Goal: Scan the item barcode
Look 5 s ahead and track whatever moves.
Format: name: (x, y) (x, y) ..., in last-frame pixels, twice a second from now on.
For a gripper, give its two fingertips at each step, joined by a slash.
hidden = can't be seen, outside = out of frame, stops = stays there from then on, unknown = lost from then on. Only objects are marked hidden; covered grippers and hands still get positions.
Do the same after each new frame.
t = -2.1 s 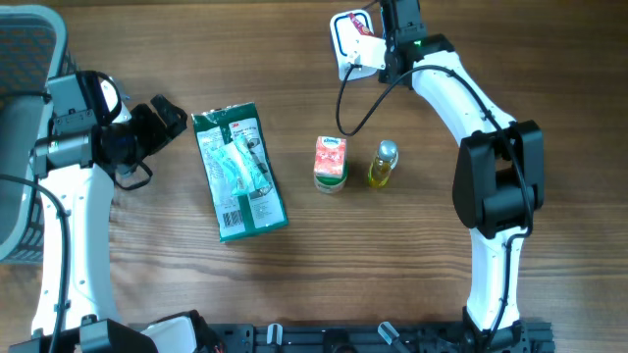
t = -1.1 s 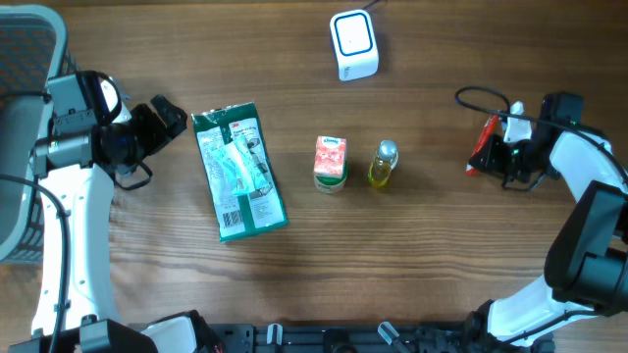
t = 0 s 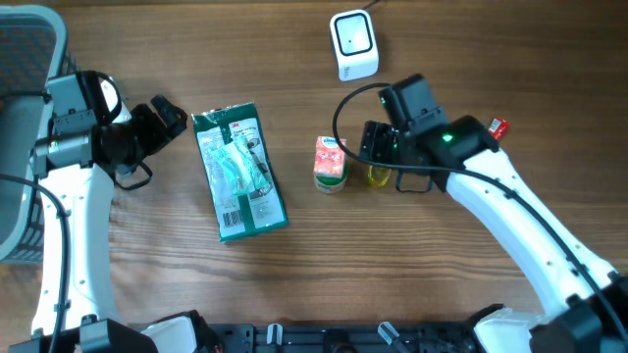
yellow bottle with silver cap: (383, 164) (385, 164) (388, 165) (388, 164) (385, 164) (385, 164) (386, 164) (386, 164) (391, 162) (395, 161) (396, 162)
robot's right gripper: (365, 145)/(402, 153) (377, 157)/(401, 161) (378, 159)/(421, 147) (361, 165)/(409, 164) (346, 171)/(393, 175) (370, 123)/(421, 126) (372, 160)/(413, 141) (373, 167)/(398, 144) (387, 164)/(413, 156) (385, 158)/(420, 159) (383, 155)/(420, 154)

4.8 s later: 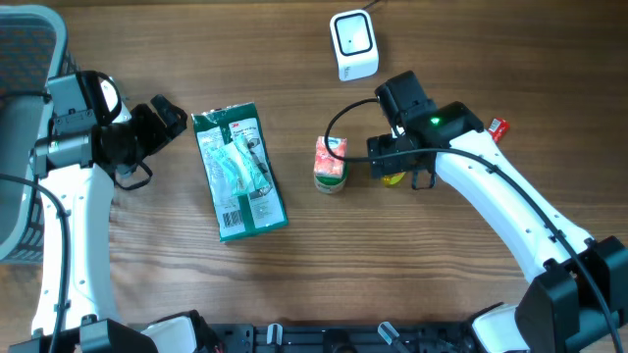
yellow bottle with silver cap: (395, 162) (396, 163) hidden (398, 163) (391, 156) (401, 159) (417, 162) (432, 165) (436, 172) (440, 176) (443, 189)
robot's right gripper: (379, 160)/(424, 152) (375, 160)/(414, 140) (389, 178)/(410, 142) (396, 174)/(404, 135) (391, 156)/(400, 134) (396, 156)/(420, 154) (399, 152)/(419, 167) (429, 158)/(451, 172) (431, 167)/(453, 181) (413, 145)/(467, 147) (411, 182)/(456, 163)

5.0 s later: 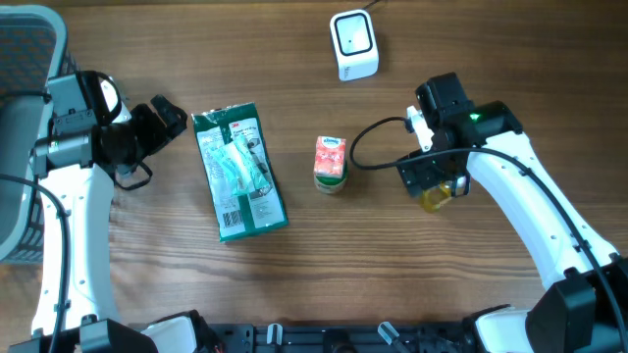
yellow bottle with silver cap: (443, 189) (446, 190) (446, 190) (433, 175) (420, 171) (418, 175) (418, 175) (418, 175) (417, 167) (415, 150) (414, 132)
robot's right gripper: (411, 182)/(456, 163) (433, 139)/(487, 155) (430, 176)/(461, 199) (438, 178)/(453, 187) (410, 168)/(428, 165) (401, 160)/(441, 162) (404, 165)/(440, 166) (404, 164)/(439, 162) (406, 168)/(433, 167) (406, 165)/(435, 164) (407, 160)/(427, 160)

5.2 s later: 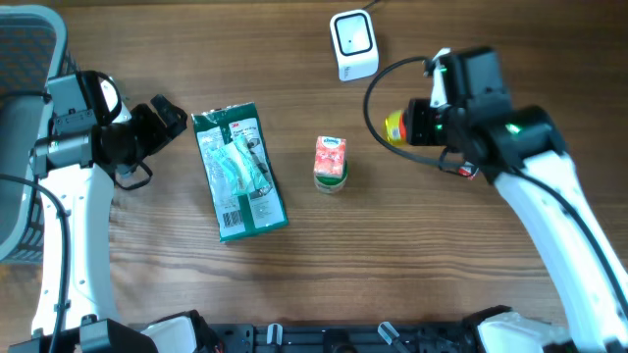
yellow bottle with silver cap: (413, 126) (376, 35) (368, 15) (367, 22) (406, 60) (481, 127) (476, 133) (473, 130) stops
robot's right gripper: (406, 119)/(428, 119) (368, 27)/(389, 16) (344, 11)/outside (345, 22)/(356, 7) (377, 10)/outside (493, 100)/(512, 105) (494, 108)/(513, 115) (470, 96)/(489, 96) (456, 100)/(495, 99) (431, 102)/(477, 100) (309, 171)/(349, 162)

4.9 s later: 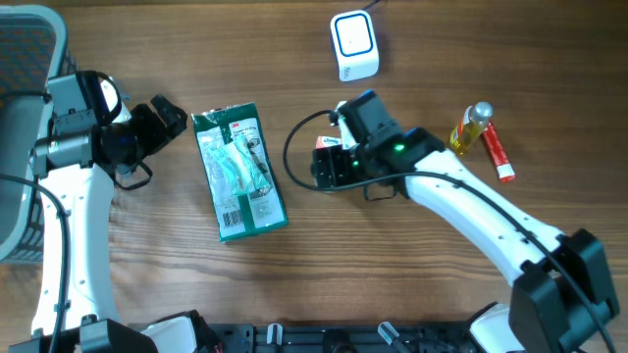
pink tissue pack: (331, 156) (331, 156) (331, 156) (331, 156) (331, 156) (331, 156) (332, 157) hidden hidden hidden (361, 155)
small jar with green lid: (330, 176) (330, 176) (330, 176) (330, 176) (330, 176) (330, 176) (330, 176) (337, 175) (354, 171) (363, 171) (363, 171)
robot's right gripper: (313, 170)/(352, 162) (311, 168)/(352, 158) (311, 169)/(353, 159) (310, 169)/(354, 159) (310, 169)/(354, 159) (311, 169)/(354, 159) (306, 164)/(352, 157) (322, 174)/(349, 170) (346, 180)/(375, 155) (340, 174)/(383, 165) (337, 150)/(384, 145)

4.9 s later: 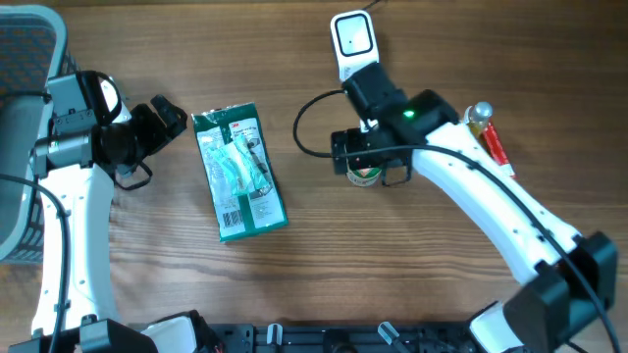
pink tissue pack: (361, 155) (360, 155) (358, 154) (357, 154) (361, 155) (363, 156) (366, 156) (372, 158) (375, 159) (372, 160) (370, 160)
robot's right gripper: (339, 158)/(389, 152) (333, 150)/(370, 145) (366, 167)/(401, 162) (365, 159)/(413, 154) (357, 158)/(407, 154) (347, 159)/(396, 155) (336, 150)/(381, 139) (342, 154)/(390, 148) (339, 155)/(388, 160) (353, 148)/(401, 142) (341, 160)/(387, 159)

